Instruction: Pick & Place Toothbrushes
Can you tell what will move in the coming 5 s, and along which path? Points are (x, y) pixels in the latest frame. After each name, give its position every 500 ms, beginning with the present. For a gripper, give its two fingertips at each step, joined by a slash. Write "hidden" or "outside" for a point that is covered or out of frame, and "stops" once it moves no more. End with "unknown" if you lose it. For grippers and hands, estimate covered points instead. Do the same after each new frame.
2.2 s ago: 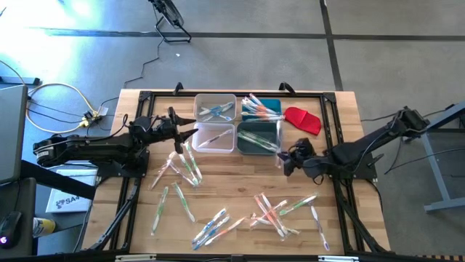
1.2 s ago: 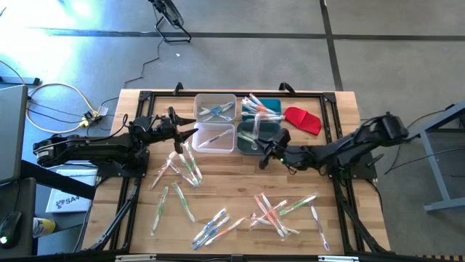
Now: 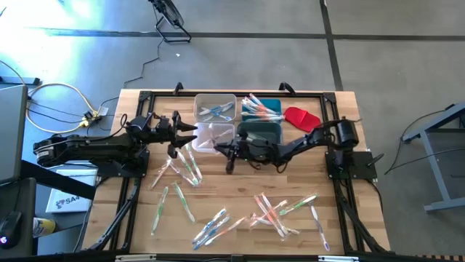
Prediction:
wrapped purple toothbrush: (213, 138) (212, 140) (211, 141) (211, 141) (211, 141) (211, 141) (211, 140) (212, 139) (214, 133) (216, 125) (217, 123)
robot's left gripper: (198, 128)/(197, 136) (201, 133)/(200, 141) (210, 134)/(210, 142) (213, 134)/(212, 141) (212, 137)/(212, 138) (212, 137)/(212, 138) (212, 137)/(212, 138) (214, 138)/(214, 139) (218, 126)/(219, 127) stops
robot's right gripper: (216, 146)/(216, 146) (212, 147)/(213, 146) (213, 148)/(213, 148) (214, 149)/(214, 148) (214, 149)/(214, 148) (214, 149)/(214, 148) (213, 152)/(215, 146) (237, 158)/(239, 148) (262, 153)/(263, 149) (272, 158)/(272, 158) (266, 169)/(266, 169)

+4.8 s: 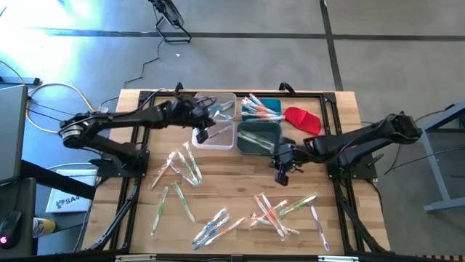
wrapped purple toothbrush: (217, 120) (218, 127) (217, 132) stops
robot's left gripper: (215, 122)/(215, 123) (217, 128)/(218, 129) (217, 127)/(219, 132) (219, 126)/(220, 131) (221, 136)/(222, 138) (216, 146)/(216, 146) (194, 150)/(194, 151) (185, 160)/(185, 160) (180, 166)/(181, 168) (170, 171)/(173, 173) (167, 169)/(170, 172)
robot's right gripper: (268, 165)/(268, 165) (263, 170)/(263, 170) (261, 171)/(261, 171) (260, 171)/(260, 171) (260, 170)/(260, 170) (258, 170)/(258, 170) (256, 168)/(256, 168) (255, 161)/(255, 161) (254, 157)/(254, 157) stops

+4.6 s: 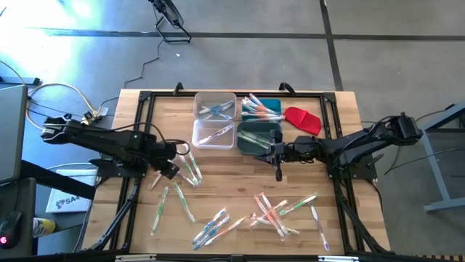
robot's left gripper: (167, 172)/(170, 174) (169, 167)/(171, 171) (168, 158)/(170, 162) (167, 160)/(169, 165) (161, 160)/(166, 168) (162, 161)/(167, 170) (165, 163)/(169, 172) (165, 166)/(168, 171) (166, 167)/(168, 170) (166, 169)/(167, 170) (176, 163)/(176, 164)

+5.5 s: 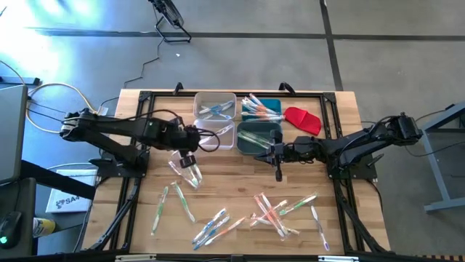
wrapped orange toothbrush: (183, 148) (202, 138) (218, 142) (234, 146) (241, 148) stops
robot's left gripper: (193, 141)/(193, 142) (209, 135)/(209, 136) (231, 134)/(231, 136) (243, 144)/(243, 146) (245, 150)/(244, 151) stops
robot's right gripper: (254, 158)/(254, 158) (254, 158)/(254, 158) (254, 157)/(254, 157) (254, 152)/(254, 151) (254, 143)/(255, 141) (253, 150)/(254, 143) (249, 149)/(249, 142) (245, 153)/(245, 146) (240, 152)/(240, 145) stops

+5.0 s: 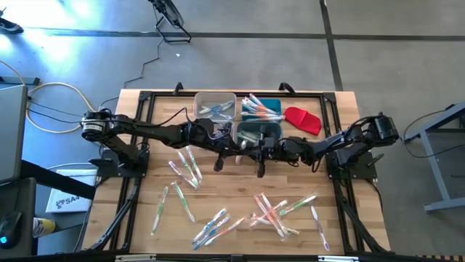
wrapped orange toothbrush: (241, 151) (241, 149) (241, 149) (241, 149) (242, 147) (243, 144) (247, 128) (256, 99) (260, 97) (259, 104) (259, 110)
robot's left gripper: (245, 153)/(245, 154) (245, 149)/(245, 154) (246, 147)/(245, 154) (245, 147)/(244, 154) (242, 147)/(241, 155) (222, 138)/(222, 145) (194, 133)/(195, 140) (189, 134)/(189, 142) stops
robot's right gripper: (240, 149)/(240, 148) (240, 149)/(240, 148) (240, 149)/(240, 148) (240, 149)/(240, 148) (240, 147)/(240, 146) (241, 143)/(241, 142) (242, 121)/(242, 120) (254, 92)/(254, 92) (259, 93)/(260, 92) (257, 100)/(257, 100) (256, 106)/(259, 102)

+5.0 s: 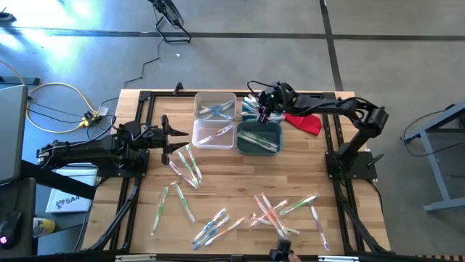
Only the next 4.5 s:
robot's right gripper: (256, 108)/(259, 103) (253, 114)/(255, 108) (259, 106)/(261, 104) (262, 112)/(262, 112) (254, 114)/(255, 114) (254, 107)/(254, 107) (258, 114)/(258, 114) (258, 128)/(258, 128) (257, 137)/(257, 137) (259, 139)/(259, 139)

